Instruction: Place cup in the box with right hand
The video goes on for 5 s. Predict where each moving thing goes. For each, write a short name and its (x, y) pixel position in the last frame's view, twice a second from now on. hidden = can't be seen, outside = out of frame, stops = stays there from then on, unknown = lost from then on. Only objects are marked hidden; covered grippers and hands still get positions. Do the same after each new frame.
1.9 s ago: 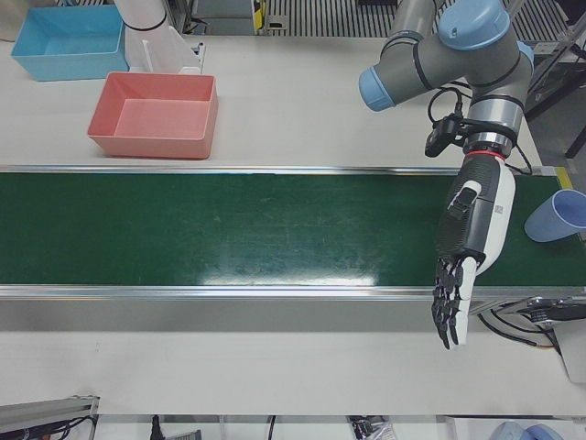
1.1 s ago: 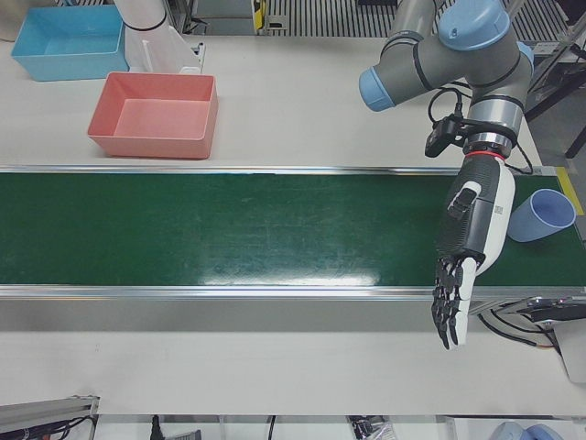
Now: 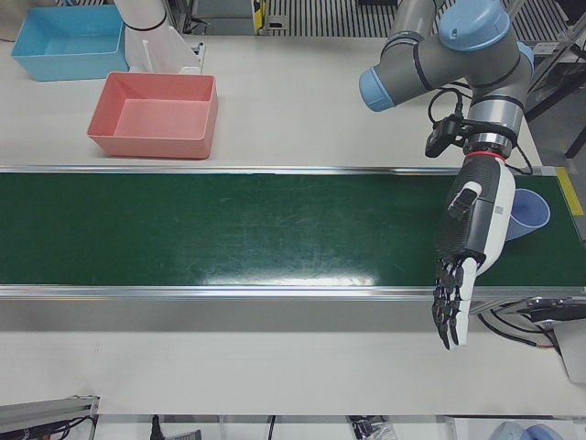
blue plastic cup: (517, 215) (506, 215) (495, 215) (484, 215) (472, 215) (459, 215) (447, 215) (436, 215) (425, 214) (414, 214) (403, 214)

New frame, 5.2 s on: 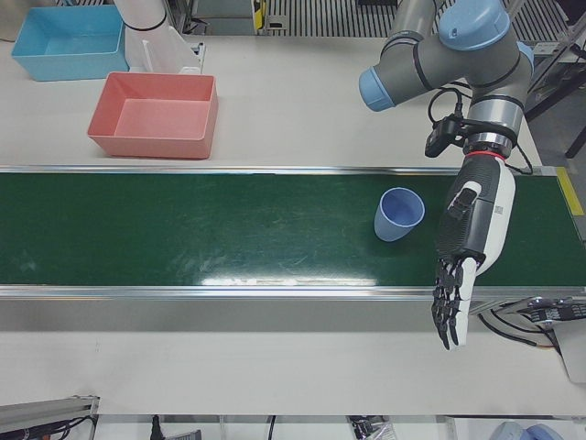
blue plastic cup: (399, 214) (383, 214) (371, 214) (361, 214) (348, 214) (334, 214) (321, 214) (309, 213) (297, 213) (283, 213) (269, 213)

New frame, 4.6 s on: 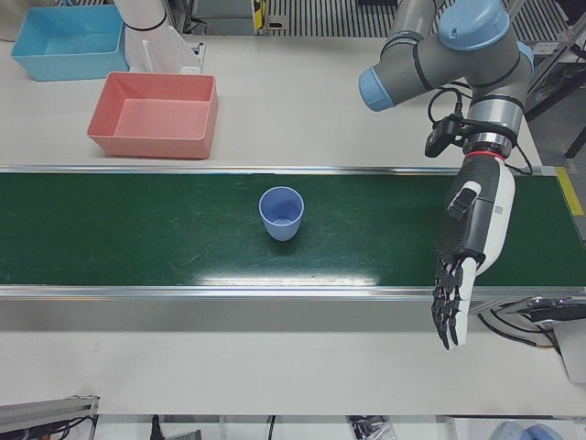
blue plastic cup: (281, 213) (267, 213) (253, 213) (241, 213) (229, 213) (218, 213) (209, 213) (197, 213) (181, 213) (170, 213) (158, 213)

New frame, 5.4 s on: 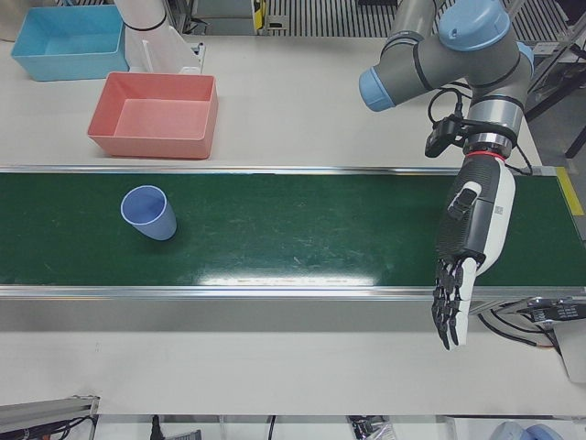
blue plastic cup: (149, 213) (136, 213) (123, 213) (111, 213) (100, 213) (88, 213) (76, 212) (63, 212) (50, 212) (38, 212) (28, 212)

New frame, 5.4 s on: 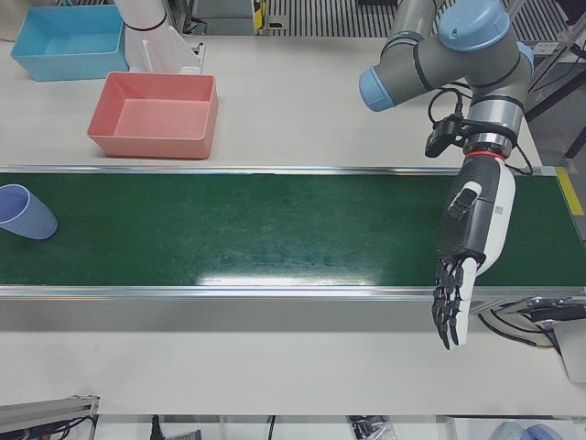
blue plastic cup: (20, 212) (14, 214) (8, 216) (3, 219) (1, 222) hidden hidden hidden hidden hidden hidden

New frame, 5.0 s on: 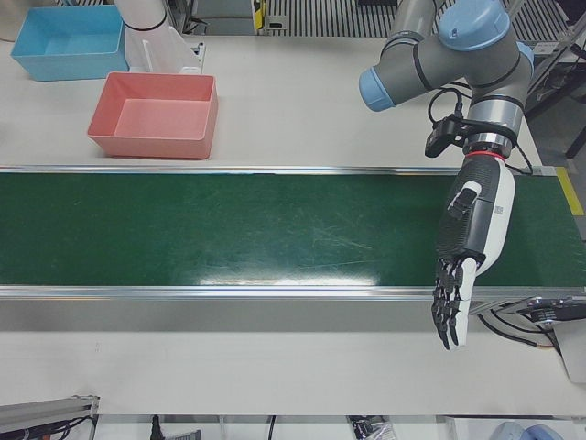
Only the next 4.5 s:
blue plastic cup: hidden hidden hidden hidden hidden hidden hidden (91, 70) (116, 89) (140, 106)

